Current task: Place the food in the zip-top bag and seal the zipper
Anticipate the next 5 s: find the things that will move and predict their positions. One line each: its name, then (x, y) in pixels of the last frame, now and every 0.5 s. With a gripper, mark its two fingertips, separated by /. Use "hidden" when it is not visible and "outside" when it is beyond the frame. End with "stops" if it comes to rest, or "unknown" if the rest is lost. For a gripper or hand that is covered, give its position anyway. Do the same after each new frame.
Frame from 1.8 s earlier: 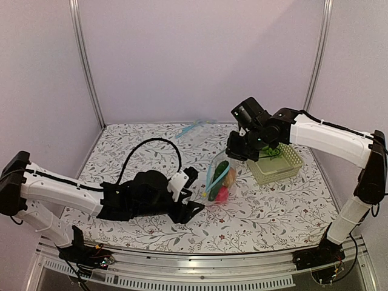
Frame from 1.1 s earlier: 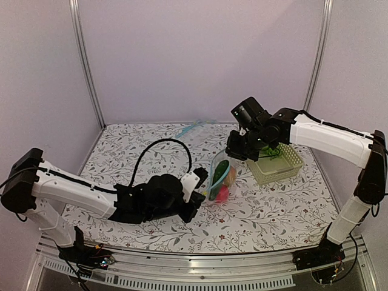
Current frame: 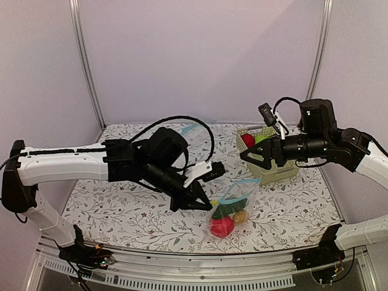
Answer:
clear zip-top bag with blue zipper: (232, 207) (228, 215) (227, 217) (227, 215) (226, 213) (224, 210) (223, 209) (225, 210) (227, 211) stops
round red fruit: (221, 226) (216, 229) (215, 227) (216, 223) (212, 221) (206, 221) (206, 218) (208, 221) stops
orange-yellow mango: (239, 216) (238, 224) (238, 223) (238, 222) (235, 225) (230, 228) (229, 226) (230, 226) (232, 227) stops
robot's left gripper: (211, 208)/(211, 208) (203, 211)/(203, 211) (202, 209)/(202, 209) (202, 209)/(202, 209) (194, 194)/(200, 213) (201, 189)/(205, 197) (204, 193)/(204, 193) (206, 195)/(206, 195) (209, 198)/(209, 198) stops
robot's right gripper: (241, 155)/(252, 150) (231, 192)/(232, 179) (227, 209)/(226, 198) (226, 209)/(226, 206) (224, 201)/(224, 201) (221, 197)/(221, 197) (221, 197)/(221, 195) (221, 191)/(224, 178) (211, 197)/(213, 186) (209, 195)/(210, 188) (208, 192)/(208, 190)

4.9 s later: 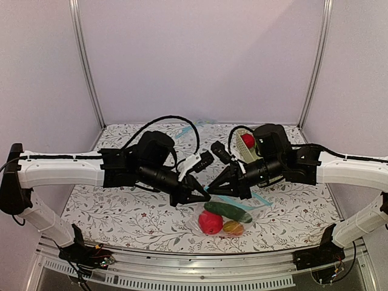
clear zip-top bag with blue zipper: (228, 212) (227, 211) (226, 209) (223, 204) (220, 199) (213, 193) (205, 188) (200, 185) (197, 187) (196, 192) (194, 193)
dark green cucumber: (228, 212) (228, 211) (226, 209) (224, 205) (220, 201) (214, 195) (206, 190) (201, 186) (197, 187) stops
round red fruit: (210, 222) (210, 221) (208, 218) (206, 212) (203, 207) (198, 201) (190, 197) (185, 192) (179, 198) (182, 199) (183, 199)
orange-yellow mango: (233, 228) (232, 227) (230, 225) (228, 220) (224, 216) (220, 210) (211, 206) (207, 202) (200, 204) (204, 201) (205, 201)
robot's left gripper: (210, 199)/(210, 199) (209, 198)/(209, 198) (207, 195)/(207, 195) (203, 190)/(203, 190) (195, 183)/(195, 183) (187, 176)/(187, 176) (178, 171)/(178, 171) (171, 167)/(171, 167) (172, 170)/(172, 170) (168, 166)/(182, 172) (146, 157)/(165, 158)
robot's right gripper: (208, 192)/(208, 190) (210, 191)/(210, 189) (213, 190)/(214, 189) (217, 190)/(217, 189) (222, 188)/(222, 187) (229, 184)/(230, 183) (232, 182)/(233, 181) (234, 181)/(235, 180) (236, 181)/(240, 174) (241, 167)/(254, 158) (250, 156)/(268, 152)

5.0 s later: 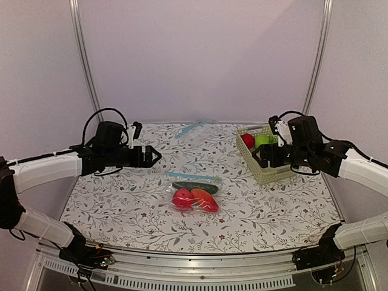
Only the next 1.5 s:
robot's left gripper: (142, 156)/(160, 156) (87, 151)/(106, 143) (75, 161)/(94, 154) (74, 158)/(94, 152)
robot's right gripper: (253, 154)/(272, 151) (290, 151)/(308, 157) (303, 156)/(321, 161) (305, 152)/(324, 158)

